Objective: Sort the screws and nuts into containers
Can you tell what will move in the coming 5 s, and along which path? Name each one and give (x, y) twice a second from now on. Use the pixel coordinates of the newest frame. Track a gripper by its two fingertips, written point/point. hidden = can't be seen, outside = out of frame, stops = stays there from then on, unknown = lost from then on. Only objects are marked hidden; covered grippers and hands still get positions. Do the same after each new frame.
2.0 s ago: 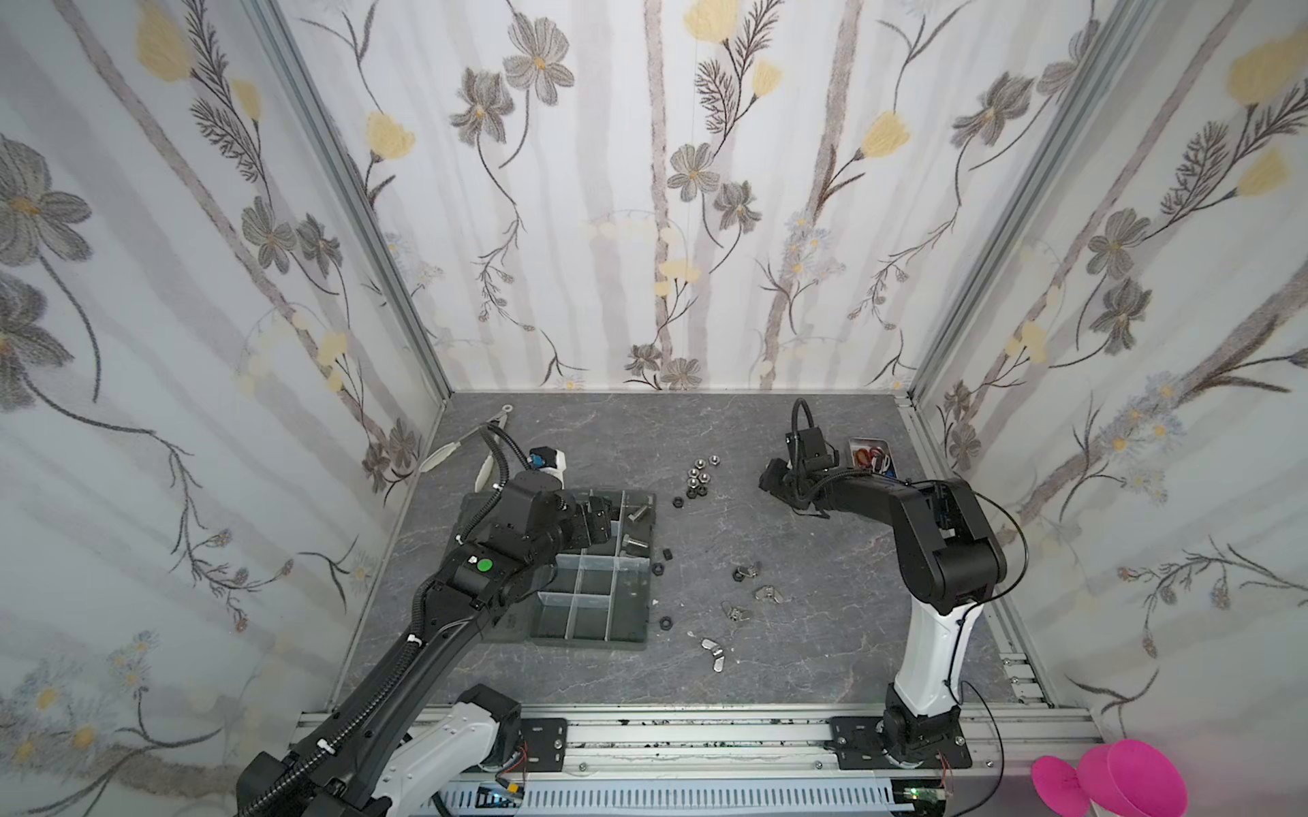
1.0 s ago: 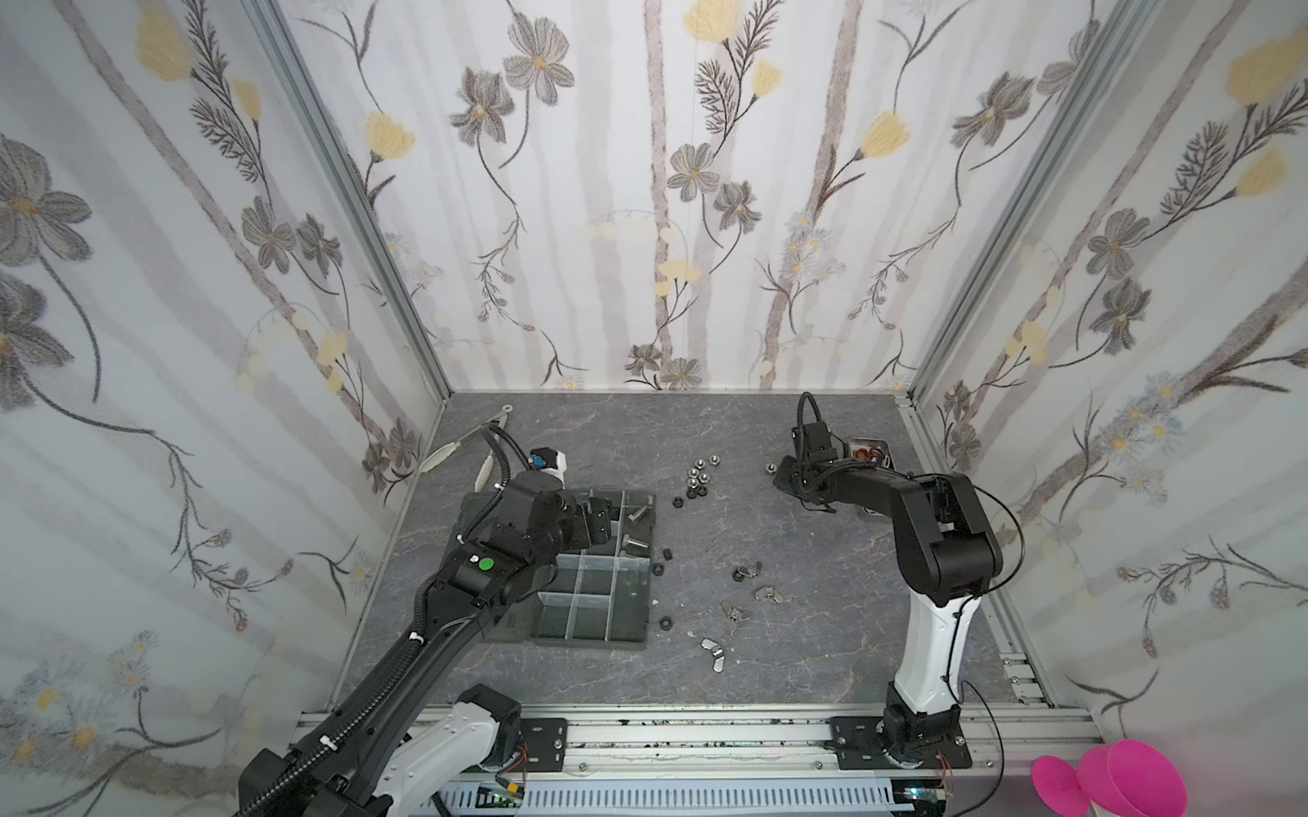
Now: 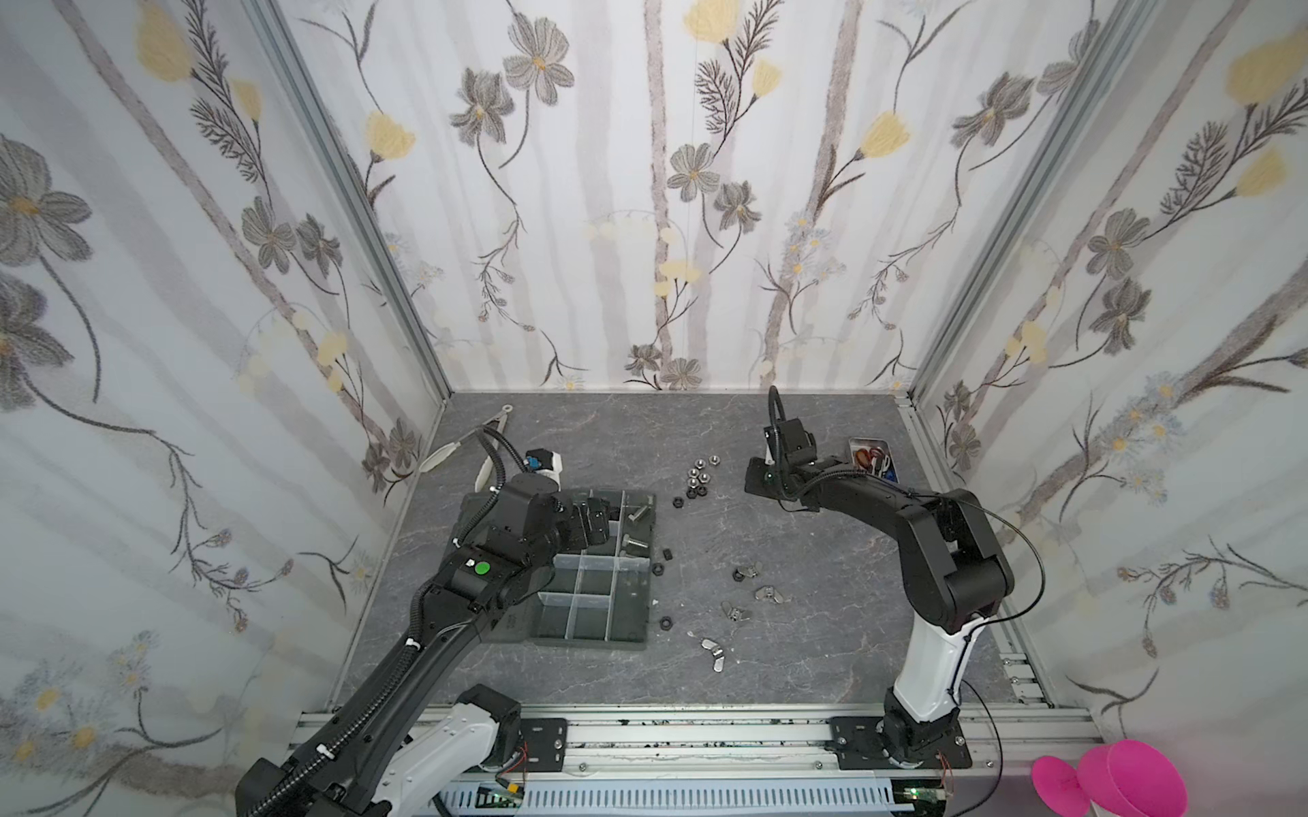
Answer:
left gripper: (605, 502)/(607, 537) (596, 498)/(600, 536) (593, 496)/(597, 535) (593, 496)/(597, 535) (593, 496)/(597, 535) (614, 500)/(616, 538) (660, 504)/(657, 542) (686, 502)/(682, 533) (691, 498)/(688, 521) (683, 496)/(681, 516) (679, 496)/(676, 510)
right gripper: (748, 482)/(746, 488) (684, 476)/(683, 482) (634, 484)/(634, 490) (609, 500)/(609, 506) (602, 500)/(603, 510) (632, 488)/(634, 499) (714, 482)/(716, 491) (778, 499)/(780, 507) (795, 517)/(797, 525) stops

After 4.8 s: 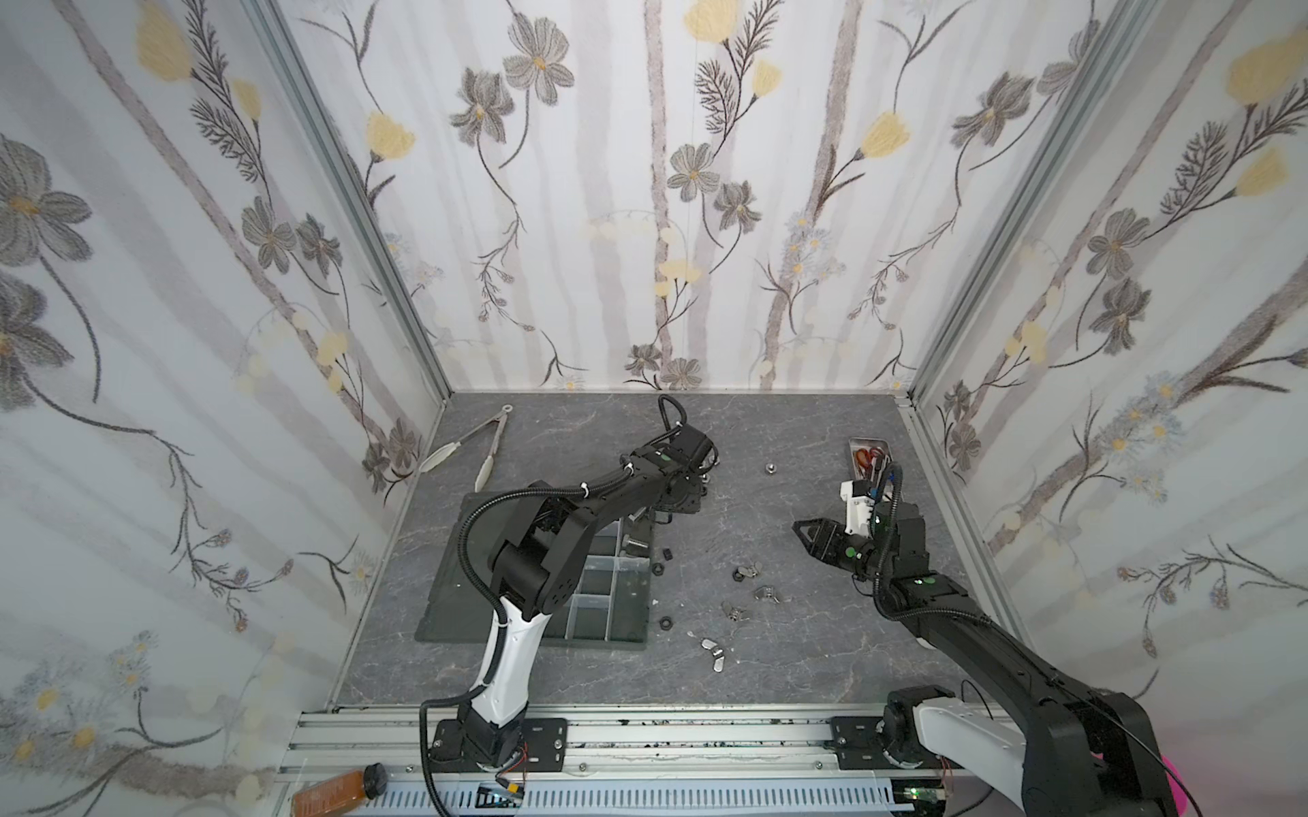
left gripper: (679, 494)/(676, 513) (679, 498)/(676, 507) (679, 498)/(676, 507) (679, 498)/(676, 507) (675, 497)/(673, 506) (644, 511)/(642, 519) (614, 518)/(612, 526) (608, 515)/(608, 523) (607, 506)/(607, 529) (605, 498)/(609, 535) (600, 502)/(604, 541)
right gripper: (793, 523)/(795, 531) (795, 521)/(797, 529) (795, 521)/(797, 529) (795, 521)/(797, 529) (796, 523)/(798, 531) (781, 528)/(783, 537) (763, 533)/(765, 541) (756, 531)/(758, 540) (735, 536)/(740, 548) (699, 541)/(705, 556) (669, 546)/(674, 562)

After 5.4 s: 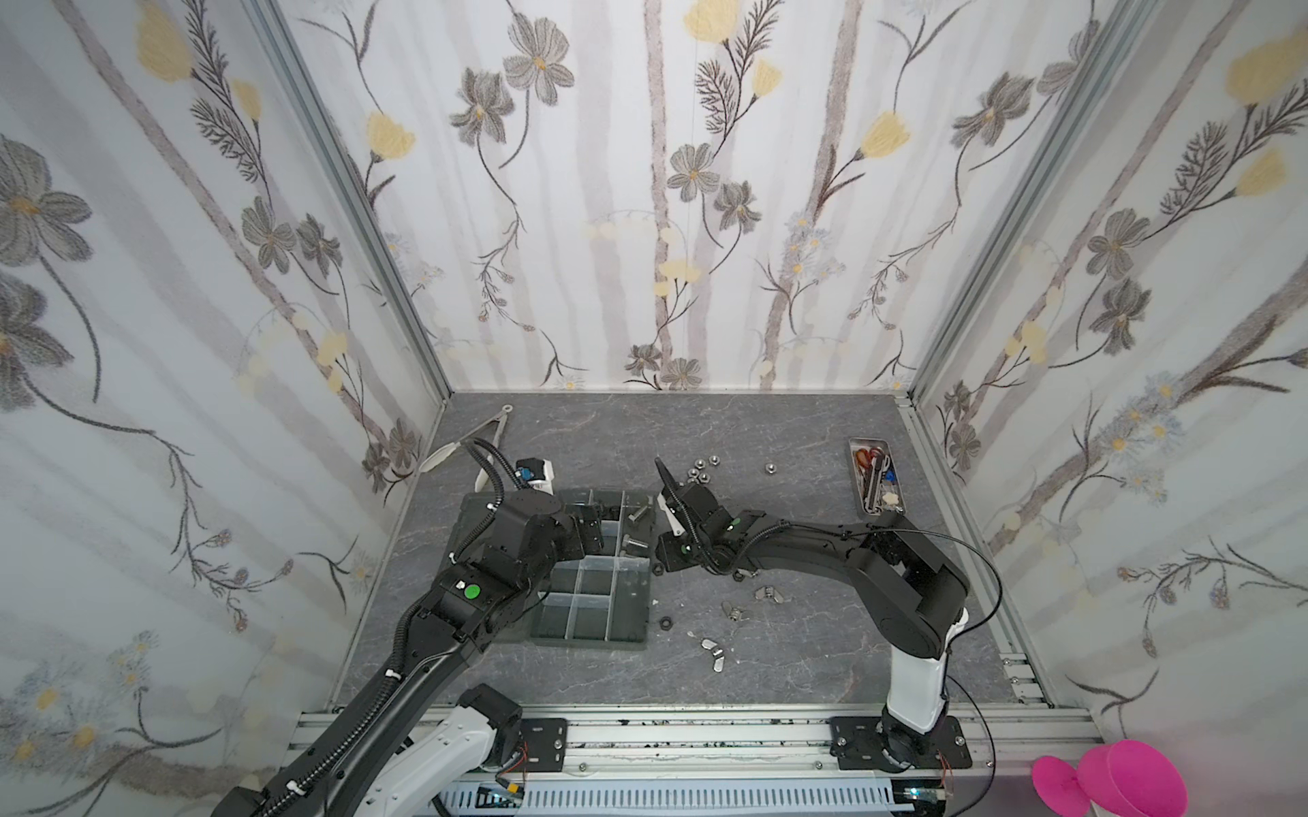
left gripper: (597, 511)/(601, 549) (599, 513)/(603, 551) (599, 513)/(603, 551) (595, 514)/(599, 553) (590, 515)/(594, 554) (589, 515)/(593, 554) (589, 515)/(593, 554) (615, 509)/(615, 549) (666, 522)/(661, 560) (701, 549)/(693, 582) (701, 568)/(695, 590)
right gripper: (662, 547)/(666, 564) (664, 549)/(666, 558) (664, 544)/(666, 552) (648, 530)/(650, 538) (622, 523)/(624, 531) (603, 519)/(605, 527) (603, 517)/(607, 531) (642, 509)/(646, 521) (705, 509)/(709, 521) (756, 515)/(760, 527) (766, 525)/(771, 535)

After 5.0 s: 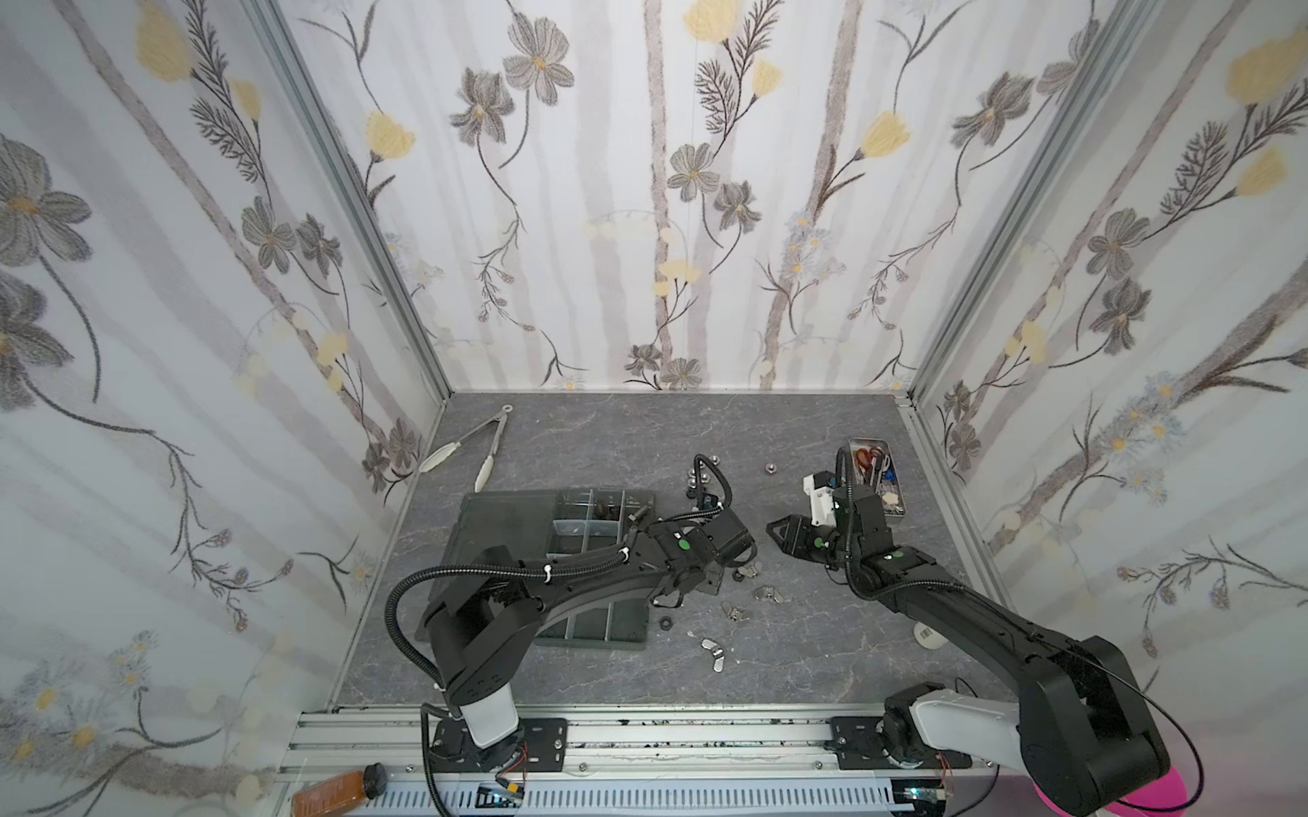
left gripper: (701, 568)/(695, 590) (676, 564)/(672, 584) (666, 560)/(664, 580) (665, 560)/(663, 577) (674, 563)/(672, 578) (682, 564)/(679, 581) (670, 561)/(667, 580) stops

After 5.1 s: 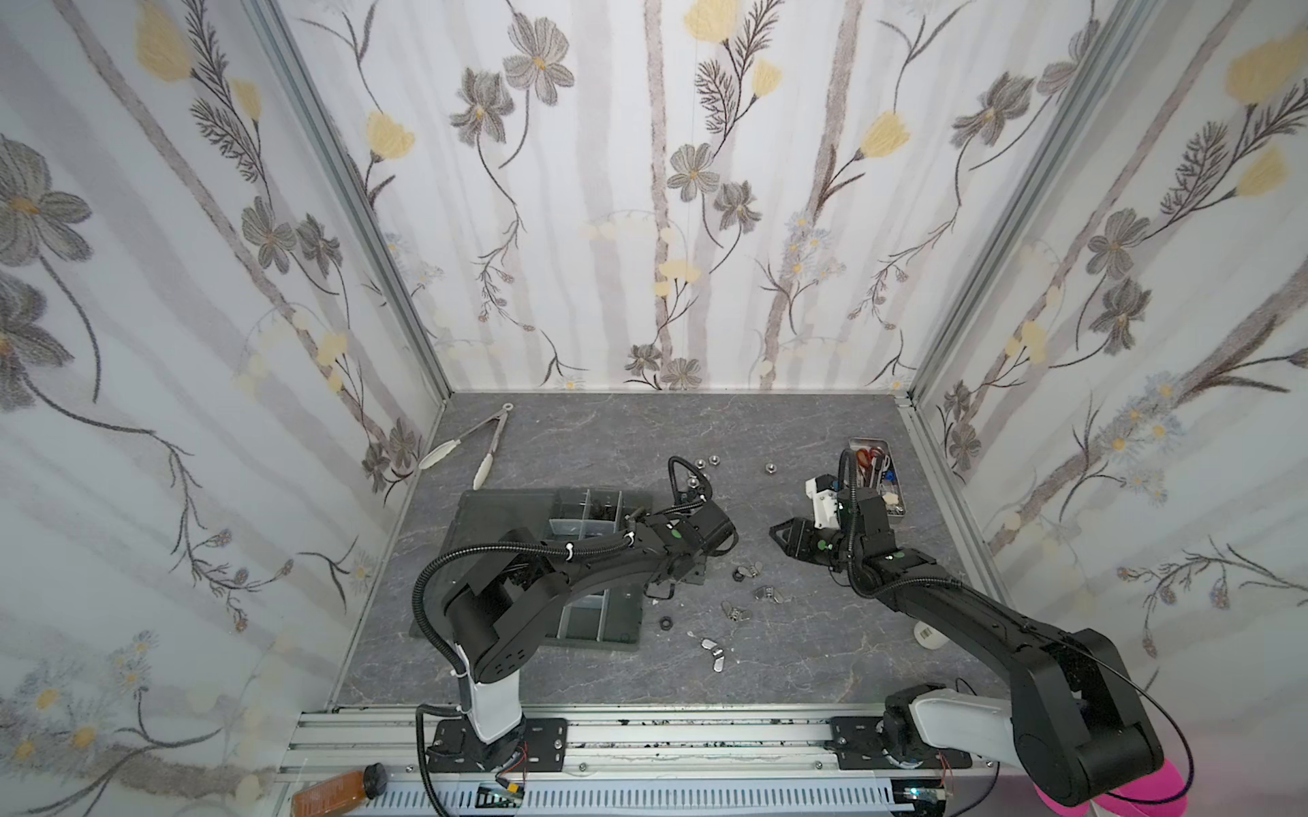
left gripper: (666, 560)/(664, 578) (660, 563)/(658, 577) (661, 565)/(659, 573) (668, 557)/(666, 565) (640, 536)/(638, 544) (606, 520)/(605, 528) (597, 514)/(597, 524) (599, 512)/(599, 528) (602, 509)/(602, 532) stops
right gripper: (771, 527)/(775, 537) (771, 527)/(775, 537) (771, 527)/(775, 537) (771, 527)/(775, 537) (766, 527)/(771, 537) (753, 534)/(757, 545) (746, 547)/(750, 557) (745, 563)/(750, 574) (744, 573)/(750, 586) (741, 562)/(747, 578) (731, 565)/(738, 580)

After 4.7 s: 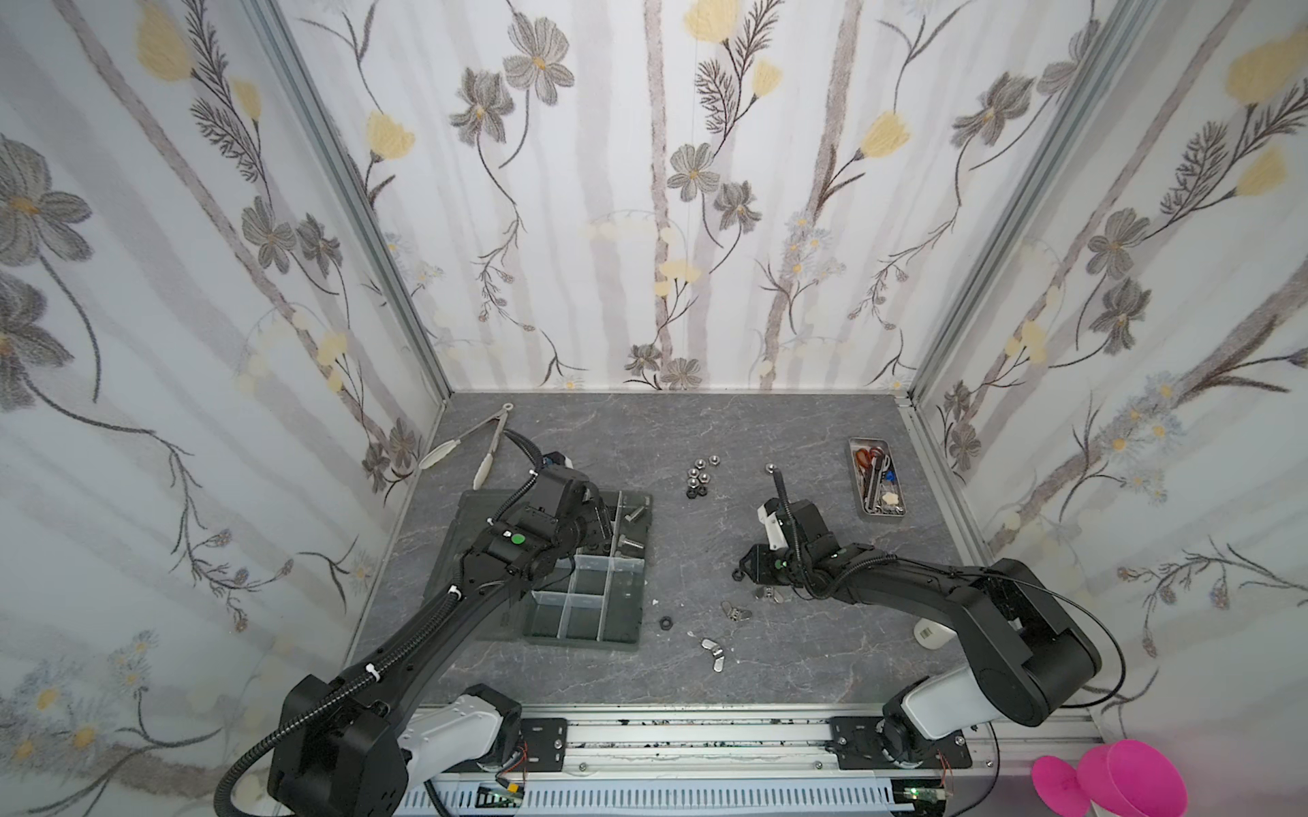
left gripper: (607, 504)/(607, 539) (605, 504)/(607, 541) (603, 508)/(607, 546) (600, 509)/(604, 550) (598, 510)/(602, 551) (594, 512)/(598, 553) (588, 516)/(593, 556) (585, 519)/(591, 558) (589, 518)/(594, 556) (628, 524)/(625, 564) (676, 541)/(666, 580)
right gripper: (738, 560)/(744, 576) (726, 570)/(734, 584) (726, 573)/(732, 591) (720, 578)/(724, 586) (701, 562)/(705, 570) (666, 538)/(670, 546) (624, 525)/(626, 534) (599, 522)/(602, 531) (598, 520)/(602, 531) (639, 516)/(643, 528) (707, 520)/(711, 531)

